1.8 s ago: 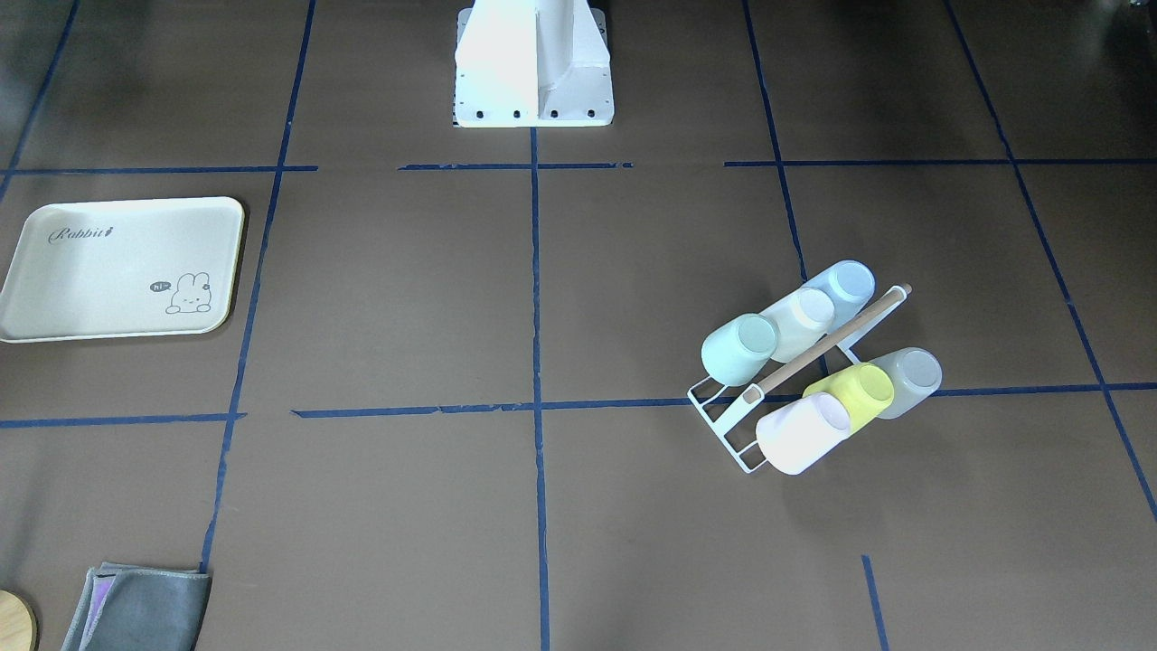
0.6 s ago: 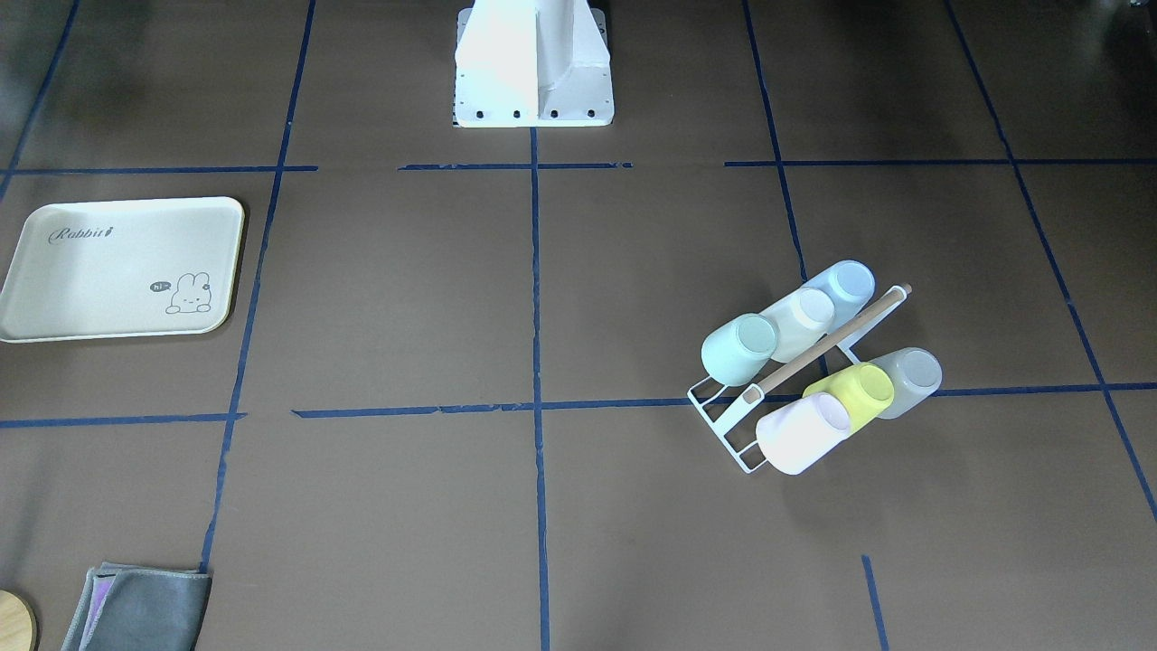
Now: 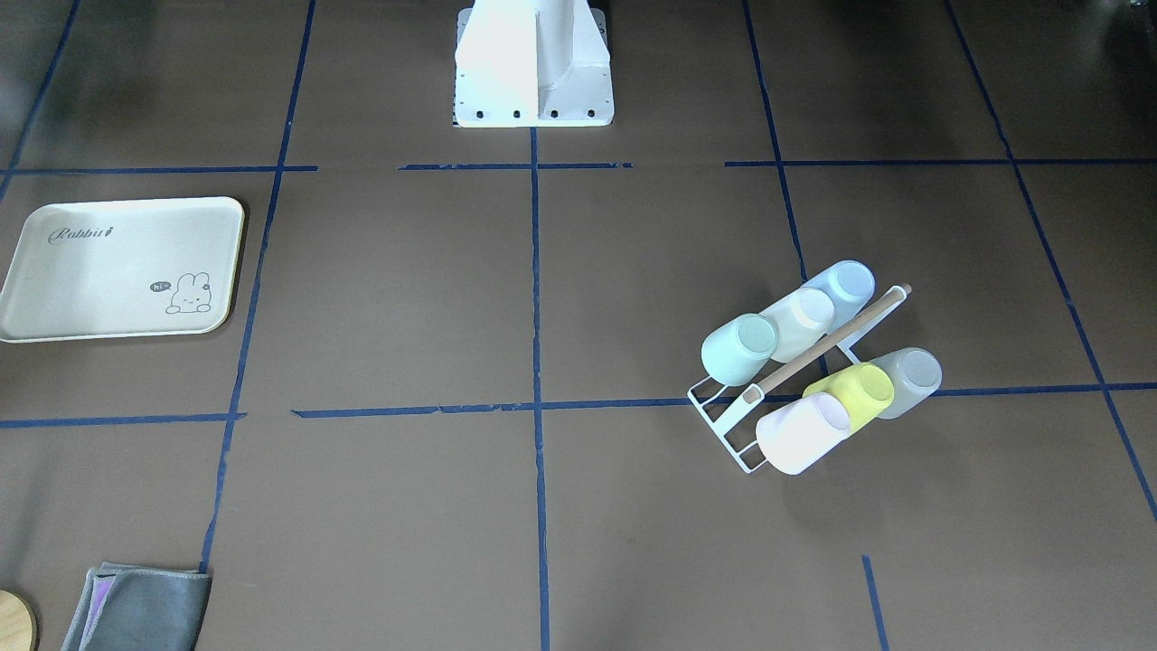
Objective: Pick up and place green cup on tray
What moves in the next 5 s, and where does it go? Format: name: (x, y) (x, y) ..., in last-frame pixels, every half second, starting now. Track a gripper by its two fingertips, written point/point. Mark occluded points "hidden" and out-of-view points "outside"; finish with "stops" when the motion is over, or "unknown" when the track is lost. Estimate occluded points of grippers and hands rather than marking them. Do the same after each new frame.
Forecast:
white rabbit tray: (123, 269) (123, 269) (123, 269) (123, 269) (123, 269) (123, 269) (123, 269) (123, 269) (124, 269) (146, 263) (167, 258)
robot's right gripper: outside outside outside (23, 262)/outside (45, 255)/outside (41, 254)/outside (35, 258)/outside (27, 262)/(2, 266) (19, 265)/(8, 266) (14, 268)/(11, 269) (49, 253)/(46, 253)

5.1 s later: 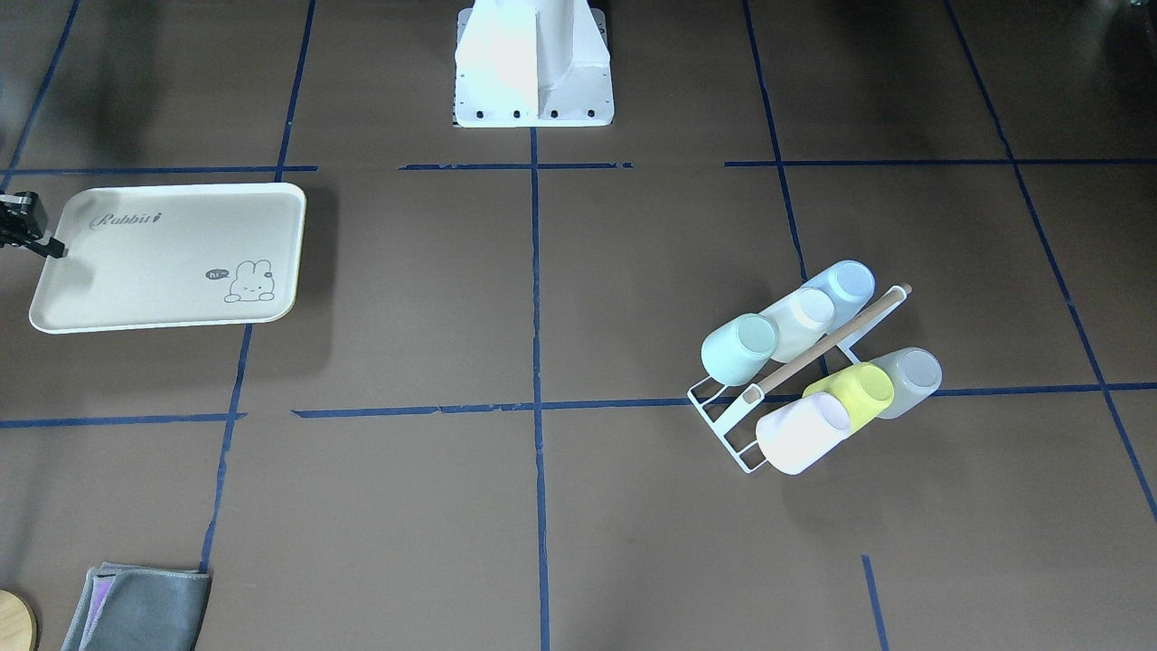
white rabbit tray: (172, 257) (268, 250) (372, 257) (478, 267) (507, 266) (527, 264) (539, 263) (536, 267) stops
robot's right gripper: (61, 252)/(58, 253) (156, 251)/(154, 252) (272, 251)/(270, 251) (369, 258)/(367, 258) (428, 247)/(426, 247) (433, 247)/(430, 247) (441, 251)/(438, 251) (437, 252)/(434, 252) (432, 254)/(430, 254) (431, 254)/(427, 255) (439, 253)/(402, 254)

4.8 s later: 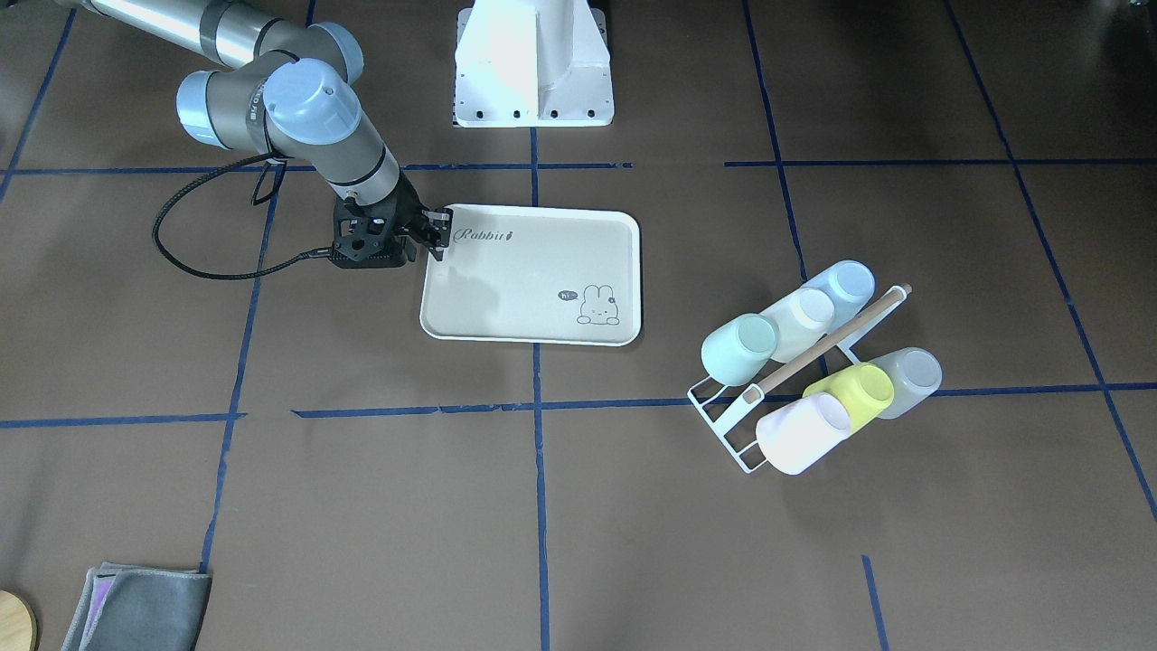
robot's left gripper: outside outside (1144, 211)/(1060, 183) (1016, 228)/(932, 195) (909, 228)/(840, 197) (819, 252)/(771, 220) (747, 275)/(726, 244) (698, 309)/(707, 274) (687, 342)/(716, 296) (705, 342)/(737, 291) (698, 346)/(731, 298)
robot's right gripper: (437, 255)/(415, 256) (417, 244)/(358, 246) (349, 246)/(288, 245) (330, 247)/(268, 246) (299, 254)/(237, 252) (212, 264)/(146, 263) (164, 261)/(96, 261) (147, 253)/(79, 252) (133, 244)/(66, 241) (128, 241)/(60, 238) (116, 234)/(50, 231)

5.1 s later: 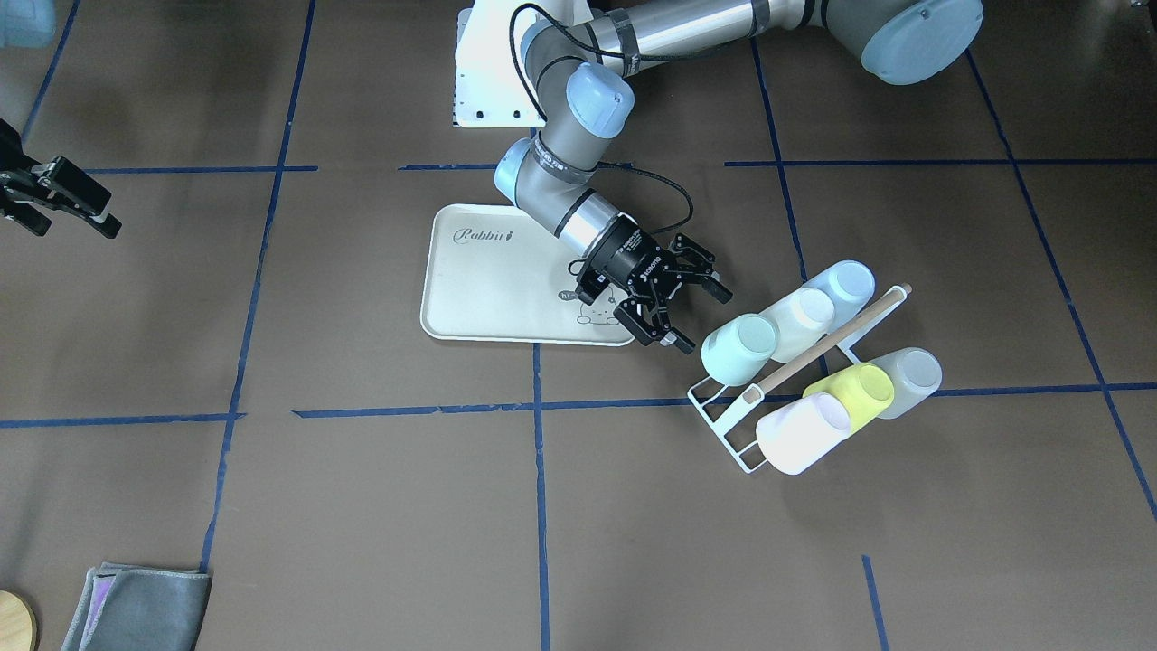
mint green cup: (739, 349) (739, 349) (739, 349) (739, 349) (741, 350) (743, 349) (746, 345) (767, 306) (771, 258) (697, 245) (647, 251)
robot's left gripper: (695, 349)/(729, 302) (694, 362)/(729, 316) (713, 372)/(746, 326) (721, 377)/(754, 332) (726, 381)/(757, 338) (733, 380)/(758, 345) (732, 376)/(754, 344) (758, 342)/(779, 312) (756, 286)/(768, 267) (692, 256)/(667, 253) (642, 274)/(589, 264)
robot's right gripper: (114, 232)/(48, 230) (111, 229)/(45, 227) (112, 229)/(46, 227) (112, 228)/(46, 226) (113, 227)/(48, 225) (111, 226)/(45, 224) (93, 222)/(29, 220) (91, 222)/(28, 219) (91, 223)/(29, 220) (86, 223)/(23, 221) (55, 224)/outside

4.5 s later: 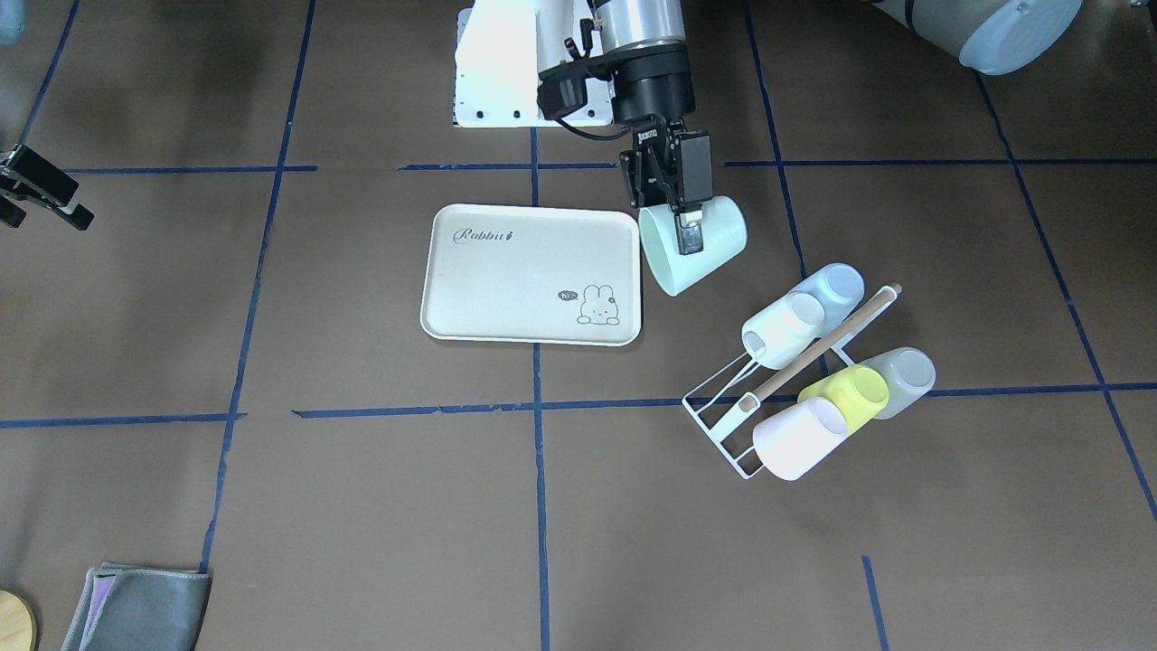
mint green cup: (692, 244) (643, 252) (595, 260) (564, 259) (556, 247) (548, 241) (539, 243) (534, 245) stops
robot's left gripper: (688, 256)/(660, 253) (637, 276)/(583, 266) (583, 281)/(534, 260) (587, 281)/(544, 261) (573, 263)/(534, 243) (567, 258)/(528, 239) (557, 259)/(519, 239) (548, 262)/(511, 243) stops
robot's right gripper: (85, 224)/(22, 221) (52, 224)/outside (39, 227)/outside (38, 229)/outside (38, 230)/outside (39, 232)/outside (39, 234)/outside stops

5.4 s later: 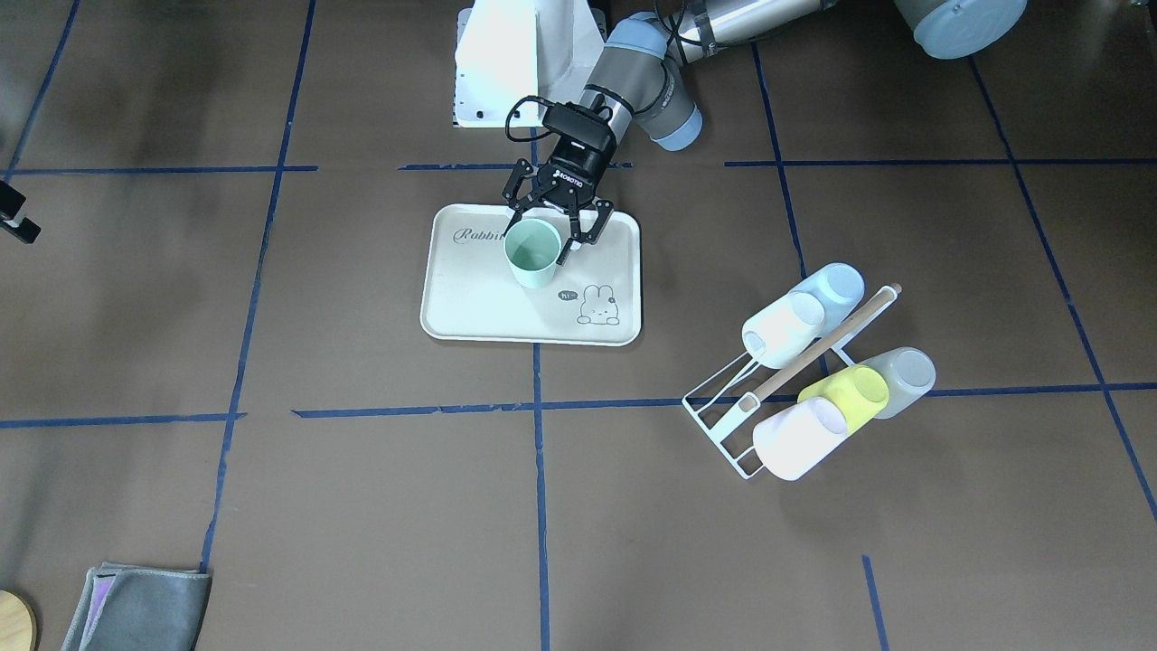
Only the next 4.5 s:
robot's left gripper: (554, 265)/(507, 241) (559, 270)/(511, 246) (557, 261)/(502, 233) (531, 202)/(472, 167) (579, 207)/(508, 174) (660, 266)/(578, 244) (786, 321)/(699, 308) (944, 285)/(857, 279) (1136, 248)/(1051, 242) outside
robot's right gripper: (32, 237)/outside (32, 238)/outside (32, 239)/outside (33, 239)/outside (23, 239)/outside (5, 238)/outside (2, 236)/outside (1, 236)/outside outside outside

